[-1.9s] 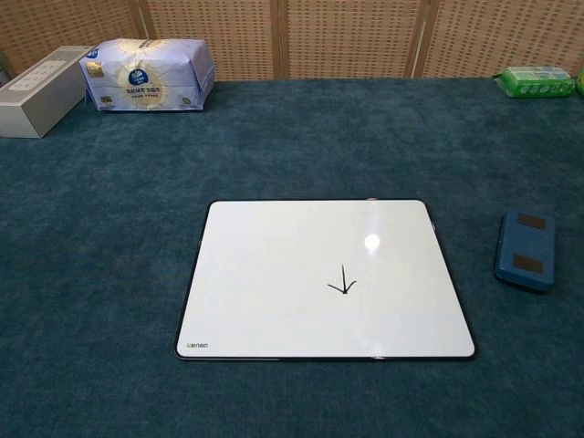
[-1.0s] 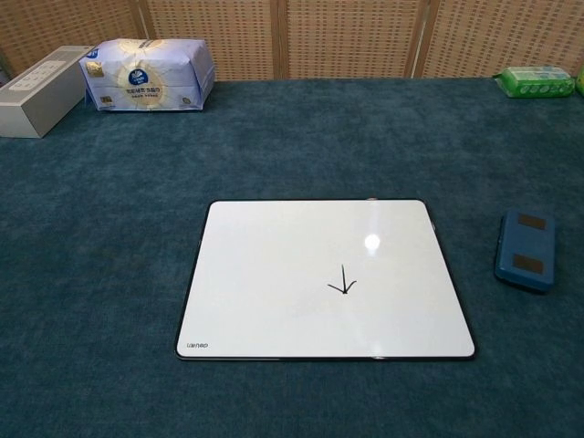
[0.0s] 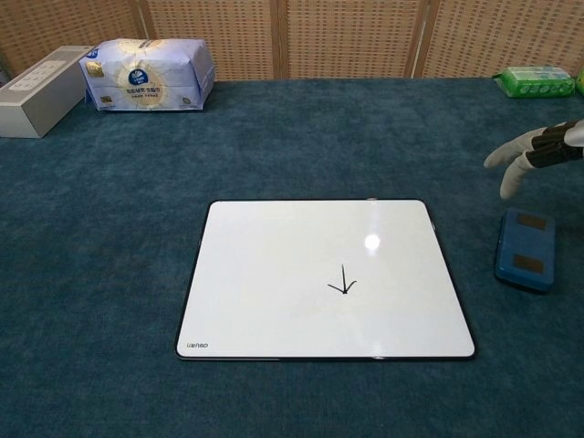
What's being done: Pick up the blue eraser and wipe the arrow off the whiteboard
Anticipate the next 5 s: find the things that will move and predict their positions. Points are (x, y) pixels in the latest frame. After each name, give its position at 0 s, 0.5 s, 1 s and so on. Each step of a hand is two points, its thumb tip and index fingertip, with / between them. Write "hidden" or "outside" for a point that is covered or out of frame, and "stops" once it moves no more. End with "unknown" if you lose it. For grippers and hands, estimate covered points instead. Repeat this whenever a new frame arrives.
blue eraser: (526, 250) (526, 250) (526, 250) (526, 250) (526, 250) (526, 251) (528, 252) (530, 252) (536, 255) (538, 247) (525, 230)
five-fingered robot hand: (582, 244)/(506, 195) (582, 261)/(503, 216) (577, 267)/(495, 225) (570, 265)/(492, 226) (573, 263)/(495, 226) (574, 264)/(498, 227) (575, 266)/(502, 230) (575, 267)/(504, 232) (573, 269)/(510, 236) (568, 260)/(514, 225) (554, 247)/(503, 207)

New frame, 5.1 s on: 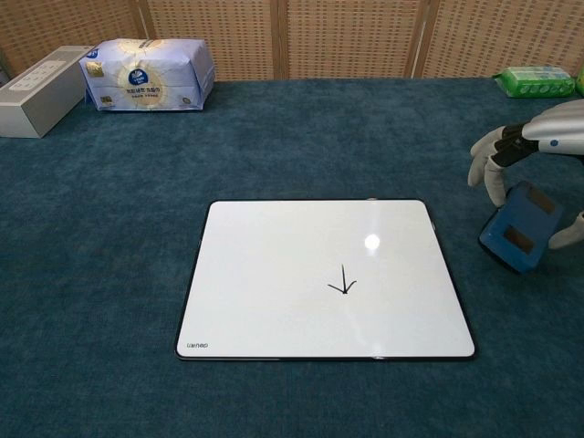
blue eraser: (521, 226) (487, 229) (443, 257) (386, 264) (358, 265) (341, 271) (331, 276) (325, 279) (330, 276) (329, 283) (320, 286)
five-fingered robot hand: (551, 245)/(500, 203) (519, 250)/(470, 201) (474, 279)/(425, 228) (415, 284)/(371, 236) (384, 285)/(344, 239) (366, 290)/(327, 246) (356, 294)/(318, 252) (348, 298)/(311, 255) (355, 295)/(317, 252) (353, 302)/(315, 258) (343, 306)/(307, 262)

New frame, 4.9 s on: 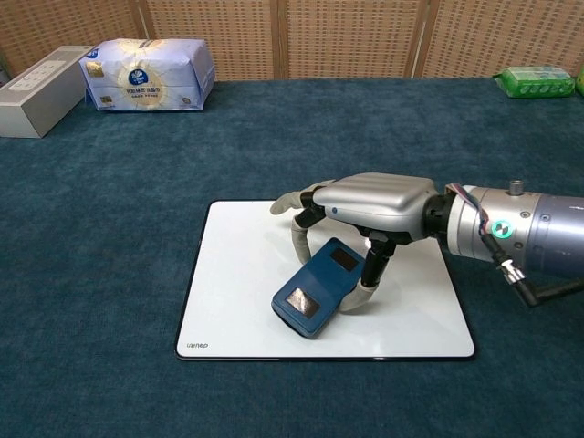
blue eraser: (319, 287) (322, 282) (354, 274) (361, 255) (361, 258) (388, 258) (408, 234) (415, 232) (418, 247) (406, 270) (398, 288)
black-framed whiteboard: (323, 279) (323, 279) (350, 276) (362, 274) stops
five-fingered robot hand: (343, 308)/(307, 263) (342, 302)/(310, 257) (374, 295)/(342, 251) (383, 273)/(347, 232) (383, 276)/(348, 234) (410, 275)/(374, 234) (430, 251)/(394, 211) (435, 248)/(402, 208) (440, 265)/(404, 224) (427, 289)/(390, 247) (420, 308)/(381, 263)

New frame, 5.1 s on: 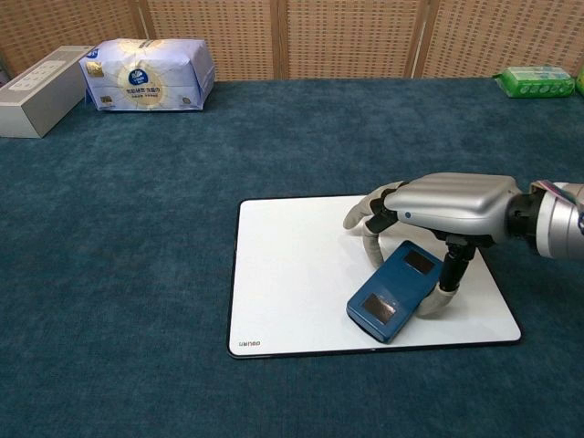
blue eraser: (397, 291) (398, 273) (404, 255) (411, 279) (405, 256) (396, 243) (362, 277) (357, 286) (386, 274) (427, 262) (440, 259)
black-framed whiteboard: (363, 274) (363, 268) (363, 268) (364, 273) (363, 274) (363, 274) (363, 274) (366, 273) (383, 268) (406, 266) (406, 266)
five-fingered robot hand: (419, 312)/(380, 266) (420, 293)/(384, 249) (424, 275)/(391, 232) (433, 299)/(394, 255) (430, 276)/(389, 231) (419, 265)/(380, 217) (386, 297)/(348, 251) (380, 306)/(344, 261) (407, 295)/(374, 249) (446, 283)/(414, 237) (460, 279)/(427, 234)

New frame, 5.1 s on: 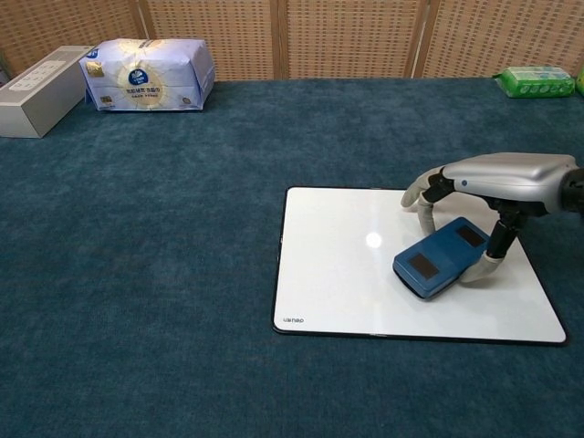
blue eraser: (443, 258) (419, 266) (408, 266) (419, 256) (416, 273) (383, 284) (410, 233) (473, 195) (513, 195) (514, 202) (487, 217)
black-framed whiteboard: (406, 266) (406, 266) (406, 266) (404, 266) (389, 272) (360, 294) stops
five-fingered robot hand: (463, 278)/(430, 234) (439, 287)/(405, 242) (430, 286)/(393, 242) (440, 276)/(404, 233) (438, 292)/(401, 248) (406, 305)/(369, 259) (431, 253)/(397, 208) (490, 219)/(462, 172) (528, 220)/(503, 172) (534, 221)/(505, 167) (533, 207)/(481, 120)

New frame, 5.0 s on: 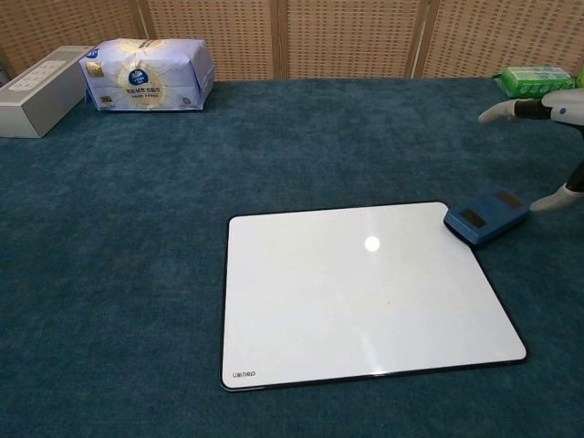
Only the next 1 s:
five-fingered robot hand: (533, 207)/(481, 120) (582, 146)/(568, 60) outside

